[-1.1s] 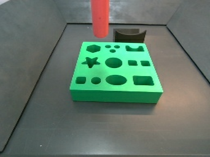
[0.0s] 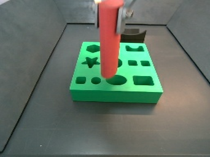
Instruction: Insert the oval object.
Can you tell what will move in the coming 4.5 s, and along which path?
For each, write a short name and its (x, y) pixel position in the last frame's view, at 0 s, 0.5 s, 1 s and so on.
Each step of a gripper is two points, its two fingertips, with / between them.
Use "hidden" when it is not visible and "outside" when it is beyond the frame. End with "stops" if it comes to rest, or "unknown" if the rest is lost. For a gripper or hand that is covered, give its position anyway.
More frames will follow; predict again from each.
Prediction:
red oval peg: (110, 39) (111, 51) (118, 52) (119, 53) (119, 53) (120, 52) (120, 52) (117, 54) (115, 56) (115, 60)
gripper: (118, 31)/(101, 27) (115, 46)/(103, 38) (121, 46)/(113, 38) (118, 47)/(116, 39) (116, 46)/(119, 38) (118, 45)/(120, 37) (117, 46)/(119, 38) (117, 46)/(118, 38) (109, 51)/(111, 43) (111, 55)/(113, 46)

